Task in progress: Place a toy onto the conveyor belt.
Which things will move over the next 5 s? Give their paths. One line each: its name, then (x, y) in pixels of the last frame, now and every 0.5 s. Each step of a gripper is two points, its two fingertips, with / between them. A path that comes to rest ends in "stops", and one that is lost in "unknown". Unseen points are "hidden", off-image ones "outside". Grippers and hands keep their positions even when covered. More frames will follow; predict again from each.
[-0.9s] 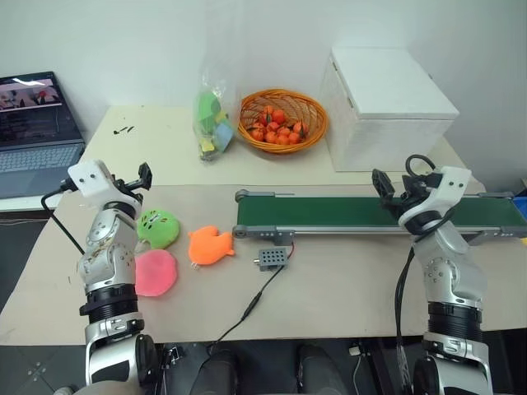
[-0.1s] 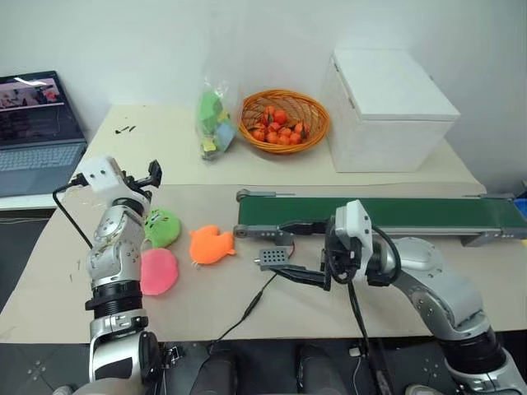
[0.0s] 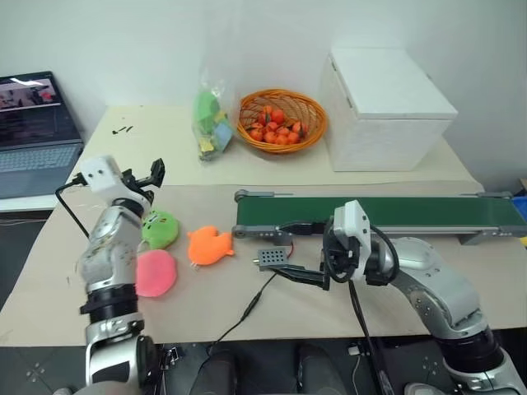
pink plush toy: (153, 272) (153, 272) (153, 272) (153, 272) (153, 272) (153, 272) (154, 270) (156, 265) (161, 265) stops
left gripper: (110, 160)/(160, 159) (91, 237)/(87, 250) (124, 301)/(130, 319) (149, 302)/(153, 320) (175, 302)/(175, 321) (156, 290)/(159, 310) (144, 280)/(148, 298) (141, 268)/(147, 288) (156, 261)/(159, 285) (160, 264)/(161, 280) (156, 272)/(159, 279)
right gripper: (278, 228)/(268, 268) (287, 230)/(275, 266) (292, 228)/(281, 261) (294, 226)/(282, 259) (296, 225)/(283, 257) (296, 227)/(284, 259) (297, 227)/(284, 258) (296, 225)/(284, 256) (295, 223)/(283, 254) stops

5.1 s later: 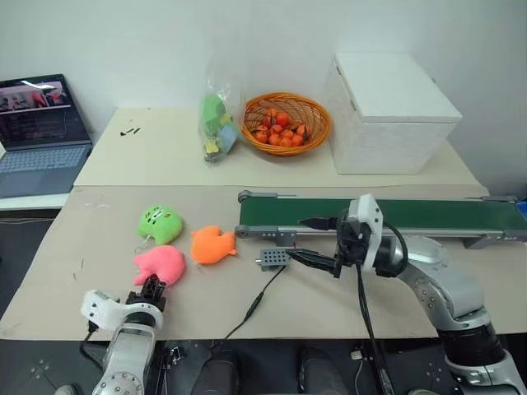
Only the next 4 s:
pink plush toy: (161, 266) (58, 171) (255, 155) (263, 200) (269, 211) (292, 210) (316, 208) (352, 208) (392, 207)
left gripper: (155, 274)/(159, 279) (63, 179)/(72, 189) (243, 170)/(245, 175) (254, 204)/(251, 209) (250, 214)/(249, 222) (238, 203)/(241, 219) (226, 192)/(233, 216) (220, 198)/(232, 220) (217, 193)/(232, 208)
right gripper: (298, 221)/(285, 251) (297, 219)/(284, 248) (295, 214)/(278, 240) (299, 213)/(281, 241) (310, 215)/(295, 244) (317, 212)/(303, 241) (323, 210)/(311, 238) (325, 210)/(315, 239) (322, 214)/(313, 242)

